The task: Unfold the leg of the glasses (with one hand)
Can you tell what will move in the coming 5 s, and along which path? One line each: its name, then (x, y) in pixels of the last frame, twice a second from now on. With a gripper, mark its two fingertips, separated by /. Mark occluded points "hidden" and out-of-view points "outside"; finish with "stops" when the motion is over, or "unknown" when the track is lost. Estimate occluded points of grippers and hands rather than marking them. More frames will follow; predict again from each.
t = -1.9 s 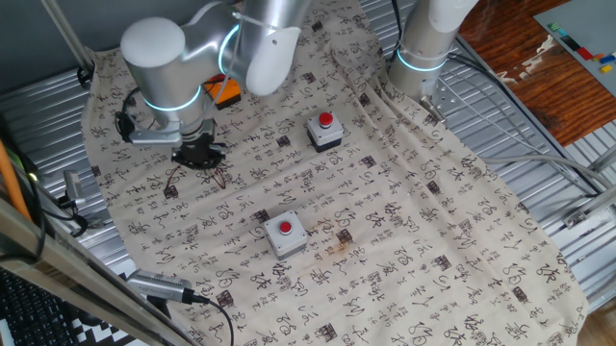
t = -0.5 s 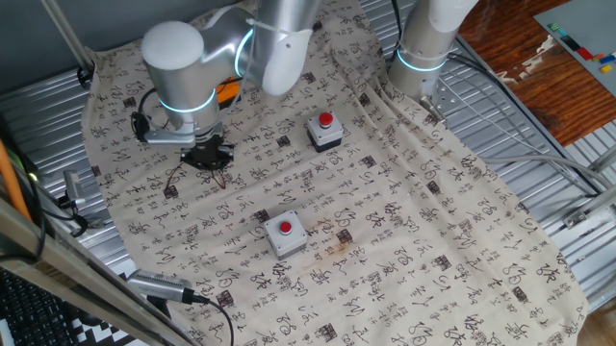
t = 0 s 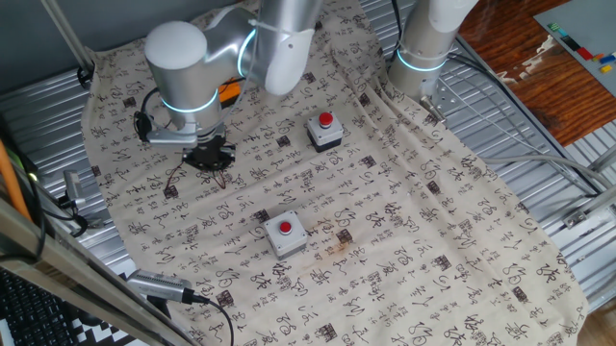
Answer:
brown thin-framed glasses: (203, 170) (207, 170) (214, 169) (221, 168) stops
gripper: (216, 174)/(216, 174) (219, 175)/(219, 175) (223, 174)/(223, 174) (228, 172)/(228, 172) (231, 170)/(231, 170) (232, 166)/(232, 166) (232, 164)/(224, 164) (226, 165)/(226, 165) stops

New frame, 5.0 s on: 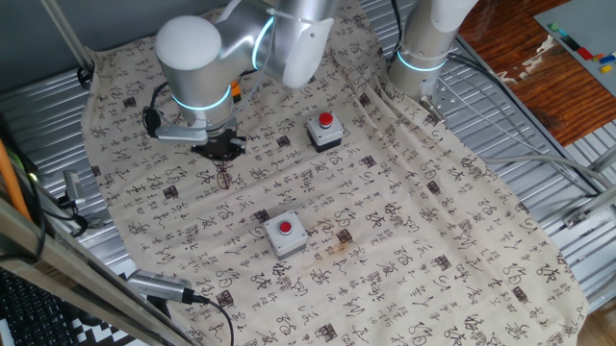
gripper: (223, 161)/(223, 161) (216, 151)/(216, 151) (215, 144)/(215, 144) (216, 144)/(216, 144) (219, 143)/(219, 143) (223, 142)/(223, 142) (223, 156)/(223, 156) (222, 159)/(222, 159) (221, 159)/(220, 159) (221, 160)/(213, 160) (222, 159)/(215, 160)

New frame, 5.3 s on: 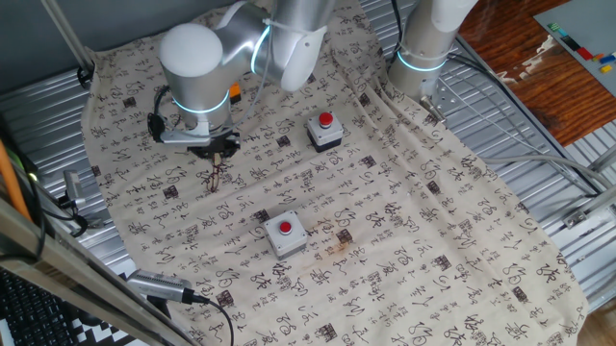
gripper: (223, 159)/(215, 160) (225, 158)/(217, 158) (221, 158)/(220, 158) (221, 157)/(221, 157) (222, 153)/(222, 153) (223, 152)/(223, 152) (221, 153)/(221, 153) (223, 150)/(222, 151) (220, 149)/(220, 149) (219, 148)/(219, 148) (219, 143)/(219, 143)

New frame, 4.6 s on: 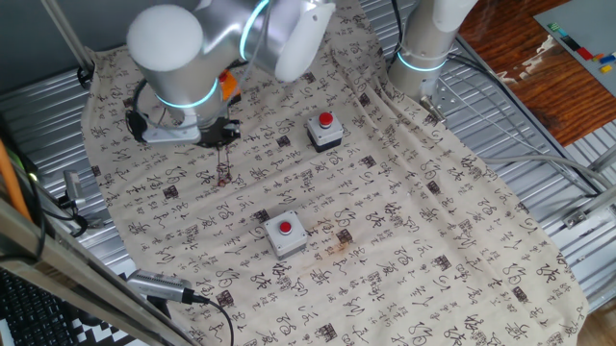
brown thin-framed glasses: (223, 162) (223, 162) (224, 156) (226, 149) (227, 150) (226, 145) (223, 135) (221, 136) (223, 142) (222, 157) (217, 168)
gripper: (219, 146)/(219, 146) (219, 143)/(218, 143) (217, 135)/(217, 135) (223, 127)/(223, 127) (222, 131)/(221, 131) (219, 125)/(219, 125) (219, 114)/(218, 114) (216, 119)/(216, 119) (217, 125)/(216, 125) (220, 126)/(214, 127) (225, 129)/(209, 132)

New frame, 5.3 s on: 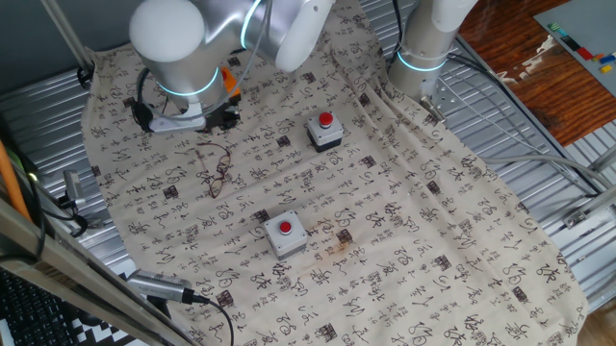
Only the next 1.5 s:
gripper: (226, 130)/(214, 131) (228, 136)/(220, 137) (225, 137)/(225, 137) (215, 130)/(215, 130)

